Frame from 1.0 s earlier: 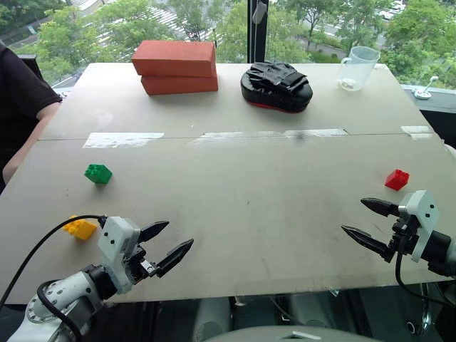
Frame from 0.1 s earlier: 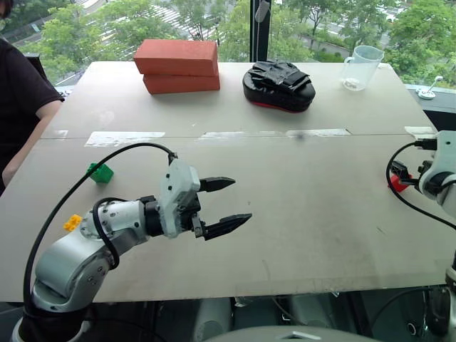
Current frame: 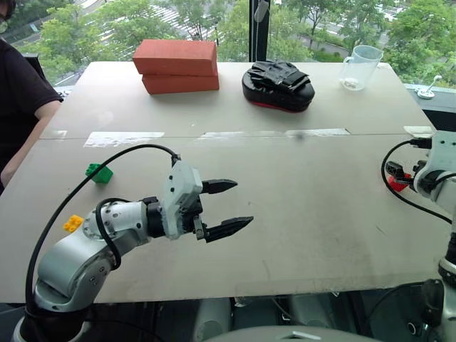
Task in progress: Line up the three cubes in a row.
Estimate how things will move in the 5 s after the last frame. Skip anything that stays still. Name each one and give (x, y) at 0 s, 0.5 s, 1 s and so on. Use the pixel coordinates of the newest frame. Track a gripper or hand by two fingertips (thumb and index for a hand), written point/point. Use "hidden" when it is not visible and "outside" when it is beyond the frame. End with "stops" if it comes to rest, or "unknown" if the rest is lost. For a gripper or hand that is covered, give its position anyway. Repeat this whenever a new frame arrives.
red toy block: (398, 182) (395, 178) (295, 169) (284, 181) (284, 180) (285, 179) (288, 180) (285, 181) (289, 180) stops
green toy block: (100, 173) (97, 175) (93, 176) (96, 174) (96, 174) (96, 174) (101, 170) (92, 173) (129, 170) (211, 171) (233, 173)
yellow toy block: (81, 227) (78, 228) (75, 230) (77, 229) (78, 228) (78, 228) (82, 224) (73, 229) (78, 223) (83, 218) (82, 219)
left gripper: (238, 183)/(254, 217) (241, 187)/(256, 224) (217, 202)/(234, 237) (206, 207)/(226, 242) (163, 208)/(190, 231) (111, 210)/(146, 219) (59, 175)/(100, 175) (83, 164)/(109, 166) (132, 164)/(144, 173) (215, 164)/(222, 182) (238, 166)/(241, 184)
right gripper: (388, 164)/(391, 180) (392, 170)/(388, 181) (296, 157)/(292, 176) (282, 170)/(284, 188) (279, 164)/(280, 188) (275, 157)/(275, 189) (261, 159)/(259, 199) (266, 152)/(259, 193) (284, 158)/(273, 195) (318, 173)/(305, 205) (333, 184)/(318, 216)

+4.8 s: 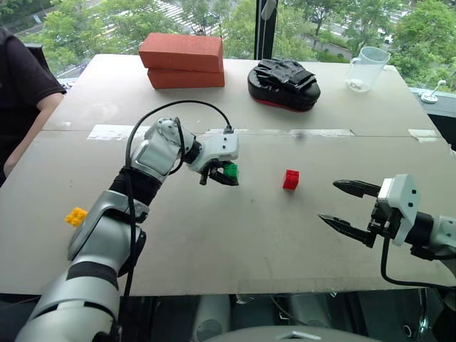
green toy block: (231, 172) (237, 174) (244, 175) stops
yellow toy block: (82, 219) (83, 219) (83, 218) (82, 219) (86, 216) (86, 216) (102, 197) (164, 173) (200, 171) (200, 174) (200, 176)
left gripper: (236, 165)/(239, 184) (242, 167)/(244, 185) (249, 163)/(251, 190) (183, 146)/(201, 164) (96, 180)/(126, 192) (73, 207)/(100, 219) (103, 187)/(123, 199) (168, 164)/(178, 179) (205, 162)/(209, 180) (205, 165)/(208, 184) (210, 162)/(208, 188)
right gripper: (333, 183)/(318, 215) (333, 185)/(318, 217) (333, 187)/(317, 219) (315, 175)/(303, 209) (295, 182)/(291, 220) (290, 196)/(290, 236) (297, 197)/(295, 236) (304, 185)/(297, 223) (309, 182)/(297, 217) stops
human hand: outside outside outside outside (7, 76)/(1, 72) (18, 78)/(10, 77) (30, 77)/(19, 80) (27, 78)/(18, 83) (28, 98)/(21, 98) outside outside

